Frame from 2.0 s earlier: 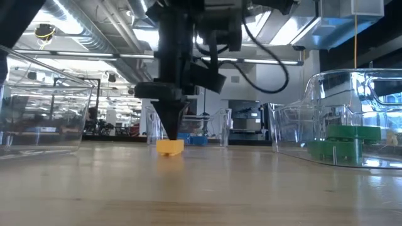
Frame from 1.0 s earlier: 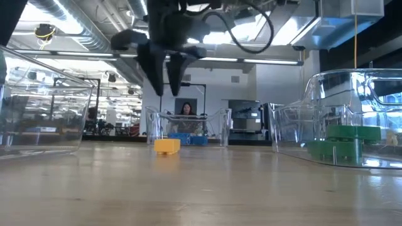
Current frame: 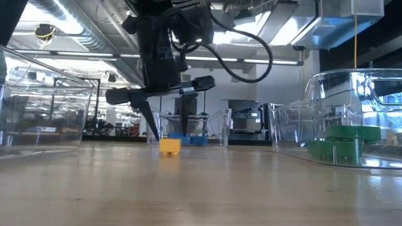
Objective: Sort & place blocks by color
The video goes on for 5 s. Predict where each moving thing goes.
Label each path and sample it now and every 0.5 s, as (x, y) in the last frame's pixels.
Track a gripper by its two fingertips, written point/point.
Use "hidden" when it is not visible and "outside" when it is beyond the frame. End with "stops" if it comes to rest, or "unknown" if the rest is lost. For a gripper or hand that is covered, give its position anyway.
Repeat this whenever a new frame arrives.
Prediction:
yellow block: (170, 146) (172, 142) (174, 139) hidden hidden hidden hidden hidden hidden hidden hidden
robot's left gripper: (182, 134)/(158, 139) (175, 150)/(151, 153) (177, 136)/(165, 138) (184, 73)/(185, 72) outside outside outside outside outside outside outside

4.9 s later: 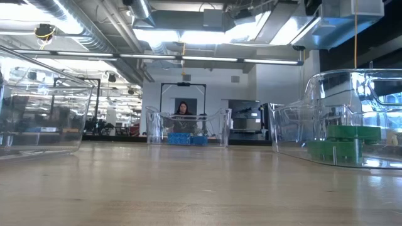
robot's left gripper: outside (1, 38)/outside outside outside (101, 18)/outside outside outside outside (103, 16)/(103, 16) (103, 41)/(103, 40) (103, 43)/(103, 42)

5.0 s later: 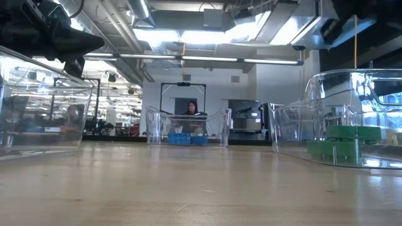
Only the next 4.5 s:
robot's right gripper: outside (336, 16)/(336, 16) (316, 57)/(316, 57) stops

